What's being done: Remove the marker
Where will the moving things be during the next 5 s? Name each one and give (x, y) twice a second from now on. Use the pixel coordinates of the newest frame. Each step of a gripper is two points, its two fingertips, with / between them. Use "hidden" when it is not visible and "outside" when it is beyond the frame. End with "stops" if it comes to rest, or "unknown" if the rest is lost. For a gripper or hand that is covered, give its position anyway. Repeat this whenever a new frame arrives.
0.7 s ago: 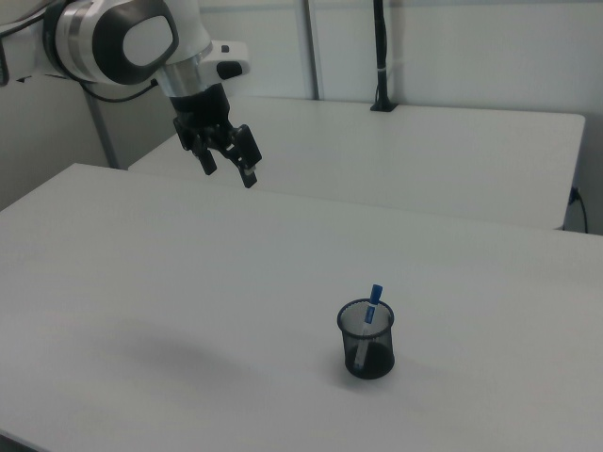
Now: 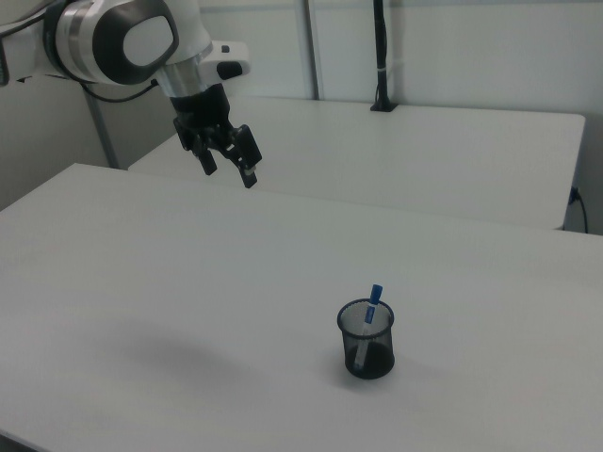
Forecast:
blue and white marker: (367, 328) (367, 328) (367, 328) (367, 328) (367, 328) (363, 304) (328, 283) (273, 276) (217, 270) (207, 283) (214, 298)
gripper: (252, 184)/(215, 173) (271, 189)/(227, 185) (344, 233)/(297, 231) (396, 296)/(352, 288) (399, 305)/(369, 291) (387, 287)/(380, 283) (357, 206)/(349, 203) (268, 207)/(260, 204) (233, 234)/(225, 232) (225, 259)/(218, 257) (237, 277)/(230, 274)

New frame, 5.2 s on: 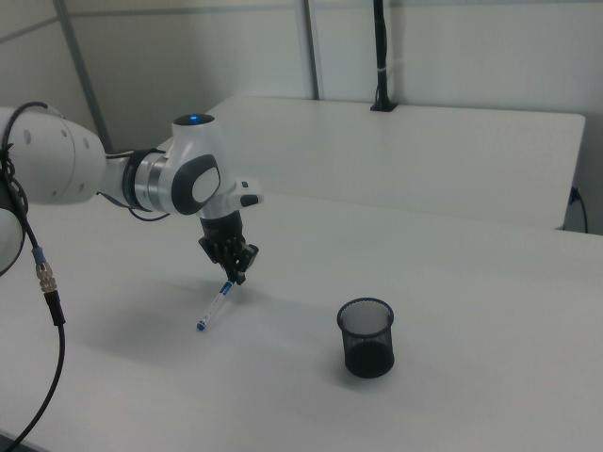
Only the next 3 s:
gripper: (242, 282)/(235, 280) (252, 287)/(226, 279) (259, 251)/(226, 241) (232, 198)/(196, 189) (215, 189)/(180, 177) (224, 194)/(186, 183) (231, 195)/(192, 183)

